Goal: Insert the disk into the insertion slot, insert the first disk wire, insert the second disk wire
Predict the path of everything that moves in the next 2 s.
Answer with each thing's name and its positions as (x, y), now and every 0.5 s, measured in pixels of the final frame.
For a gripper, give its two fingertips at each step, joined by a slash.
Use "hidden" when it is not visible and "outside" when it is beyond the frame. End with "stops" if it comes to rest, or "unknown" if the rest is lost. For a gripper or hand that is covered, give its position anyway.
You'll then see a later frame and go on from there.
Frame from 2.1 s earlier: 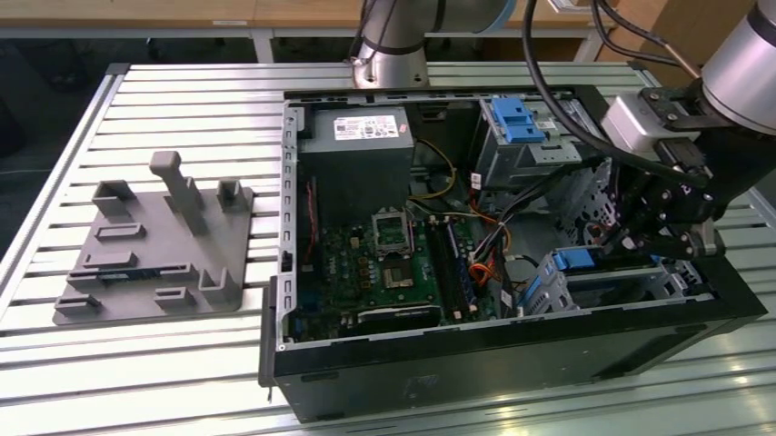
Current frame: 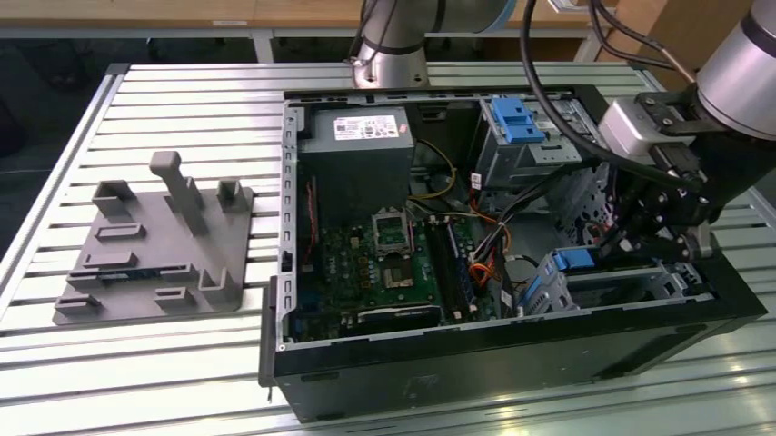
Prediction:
gripper: (607, 252)/(609, 256) (607, 254)/(609, 258) (610, 243)/(617, 256) (620, 228)/(630, 243) (632, 212)/(643, 228)

